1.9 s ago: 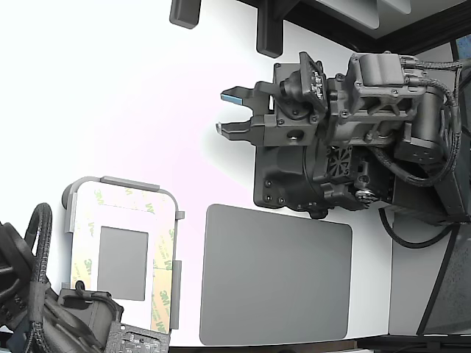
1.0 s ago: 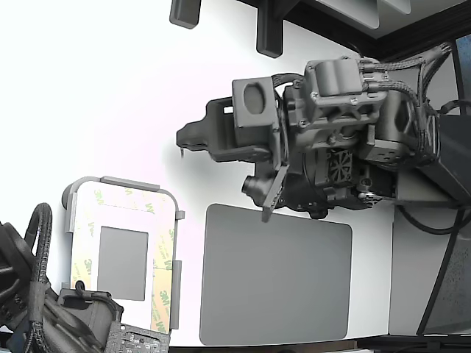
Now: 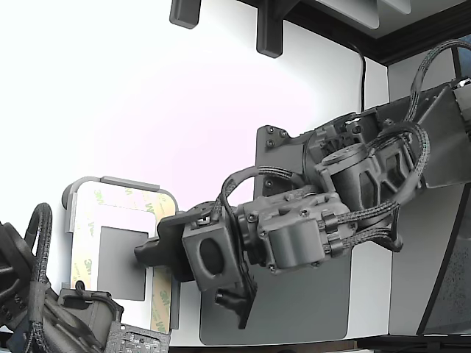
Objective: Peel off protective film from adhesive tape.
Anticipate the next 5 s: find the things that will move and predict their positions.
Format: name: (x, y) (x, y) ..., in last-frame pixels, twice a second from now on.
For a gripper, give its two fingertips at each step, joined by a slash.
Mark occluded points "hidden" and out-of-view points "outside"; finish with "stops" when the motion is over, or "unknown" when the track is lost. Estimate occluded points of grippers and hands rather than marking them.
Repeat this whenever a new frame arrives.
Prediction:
right gripper: (139, 254)/(135, 251) (140, 288)/(135, 287) (134, 299)/(130, 298) (134, 304)/(129, 303) (133, 308)/(129, 308) (133, 313)/(130, 313) (136, 313)/(132, 314) (136, 313)/(132, 314) (137, 315)/(133, 316) (137, 316)/(133, 318) (138, 318)/(134, 319)

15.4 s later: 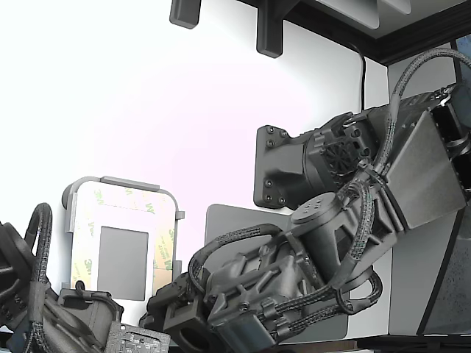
right gripper: (143, 321)/(139, 323) (144, 321)/(140, 323) (146, 320)/(142, 321) (146, 320)/(142, 321) (146, 318)/(143, 320) (144, 316)/(140, 318) (142, 314)/(138, 316) (147, 296)/(143, 304) (152, 278)/(147, 293) (177, 245)/(174, 263) (226, 163)/(238, 140)

